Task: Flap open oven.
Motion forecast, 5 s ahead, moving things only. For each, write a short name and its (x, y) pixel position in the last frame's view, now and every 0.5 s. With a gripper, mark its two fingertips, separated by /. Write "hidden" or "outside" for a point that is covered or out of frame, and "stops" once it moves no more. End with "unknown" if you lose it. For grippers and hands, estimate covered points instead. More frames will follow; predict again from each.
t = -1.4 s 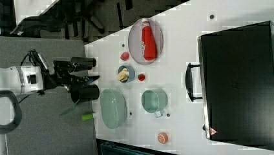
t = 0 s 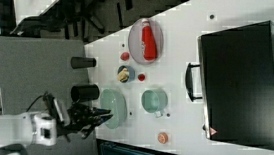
robot gripper: (113, 115)/(111, 110) (153, 102)/(151, 99) (191, 90)/(189, 89) (196, 89)/(193, 89) (201, 88)/(197, 89) (198, 87)/(195, 87) (190, 82)/(188, 83) (185, 84)/(184, 85) (183, 85)/(181, 86) (172, 84)/(169, 84) (115, 80)/(112, 77)

